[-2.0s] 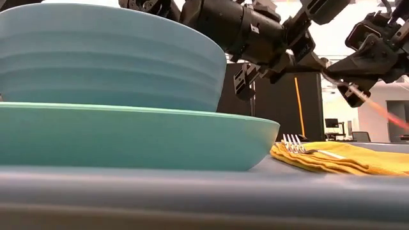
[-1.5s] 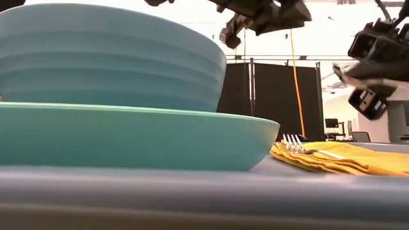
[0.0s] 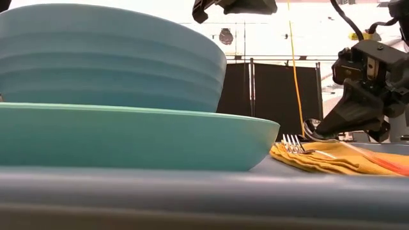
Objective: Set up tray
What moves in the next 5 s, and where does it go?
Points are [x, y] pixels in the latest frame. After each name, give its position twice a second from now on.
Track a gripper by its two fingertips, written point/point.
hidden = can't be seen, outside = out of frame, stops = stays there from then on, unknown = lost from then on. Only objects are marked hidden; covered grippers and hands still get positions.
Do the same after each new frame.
robot's left gripper: [276, 10]/[279, 8] [276, 10]/[279, 8] [275, 10]/[279, 9] [275, 10]/[278, 9] [275, 11]/[278, 9] [213, 14]/[215, 13] [144, 67]/[145, 66] [69, 106]/[71, 105] [32, 133]/[35, 133] [31, 137]/[47, 139] [34, 147]/[50, 149]
robot's right gripper: [320, 124]/[320, 124] [321, 125]/[321, 125] [320, 119]/[320, 122] [317, 113]/[318, 120] [316, 118]/[317, 125] [309, 19]/[303, 31] [324, 9]/[320, 18] [322, 23]/[319, 30] [322, 25]/[320, 32] stops

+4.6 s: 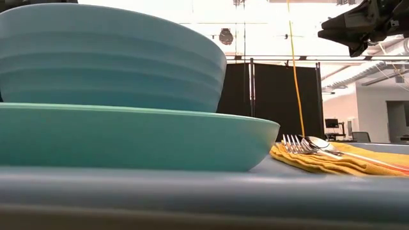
yellow-handled knife: hidden hidden hidden hidden hidden [173, 16] [213, 30] [231, 37] [234, 39] [250, 54] [316, 74]
robot's left gripper: [34, 137]/[51, 139] [33, 155]/[50, 156] [35, 160]/[42, 161] [53, 144]/[59, 145] [95, 97]/[100, 96] [162, 36]/[167, 35] [215, 44]/[219, 42] [230, 52]/[234, 50] [231, 53]/[234, 52] [232, 52]/[234, 51] [219, 54]/[224, 53]
robot's right gripper: [322, 25]/[320, 32] [323, 27]/[320, 33] [323, 27]/[320, 33] [323, 27]/[320, 34] [321, 32]/[319, 39] [306, 29]/[305, 35] [282, 34]/[281, 41] [257, 21]/[257, 29] [247, 11]/[247, 18] [247, 23]/[247, 24] [272, 43]/[272, 43]

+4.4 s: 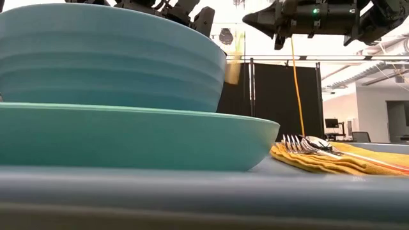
yellow-handled knife: [237, 50] [303, 70] [369, 90] [374, 86] [374, 107] [381, 135] [379, 144] [380, 150] [383, 149] [383, 148] [385, 152]
blue-grey tray: [204, 185] [204, 185] [204, 185] [204, 185] [204, 185] [204, 185] [204, 185] [207, 189] [212, 194] stops
ribbed blue bowl: [110, 65] [110, 65] [110, 65] [110, 65] [110, 65] [110, 65] [110, 65] [112, 63] [117, 60] [121, 60] [121, 60]
teal plate: [133, 137] [133, 137] [133, 137] [133, 137] [133, 137] [133, 137] [133, 137] [136, 139] [143, 141] [146, 142] [146, 142]
folded yellow napkin: [345, 159] [345, 159] [345, 159] [345, 159] [345, 159] [345, 159] [345, 159] [348, 162] [355, 166] stops
silver fork: [309, 149] [309, 149] [309, 149] [309, 149] [309, 149] [309, 149] [309, 149] [316, 150] [328, 151] [332, 151] [332, 151]
robot's left gripper: [232, 53]/[234, 52] [222, 52]/[227, 51] [213, 57]/[218, 56] [213, 57]/[218, 56] [212, 59]/[217, 58] stops
robot's right gripper: [247, 21]/[247, 21] [260, 39]/[260, 39] [329, 71]/[329, 71] [351, 73]/[351, 73] [352, 96]/[352, 96] [362, 118]/[364, 121] [358, 129]/[362, 137] [368, 137]/[373, 145] [391, 134]/[398, 143] [399, 135]/[400, 136] [391, 130]/[393, 132]

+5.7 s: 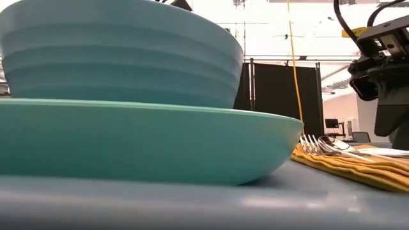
robot's left gripper: [211, 62]/[216, 61] [211, 62]/[216, 61] [193, 43]/[197, 41] [133, 44]/[133, 38] [120, 54]/[116, 48] [114, 57]/[109, 50] [112, 56]/[106, 48] [111, 58]/[105, 50] [111, 58]/[105, 50] [114, 60]/[109, 53] [114, 60]/[109, 53]
robot's right gripper: [378, 123]/[393, 139] [383, 111]/[398, 128] [342, 49]/[343, 65] [334, 12]/[332, 22] [345, 5]/[337, 17] [352, 8]/[337, 23] [338, 28]/[324, 40] [328, 34]/[318, 44] [319, 55]/[310, 64] [312, 62]/[308, 71] [312, 62]/[308, 72]

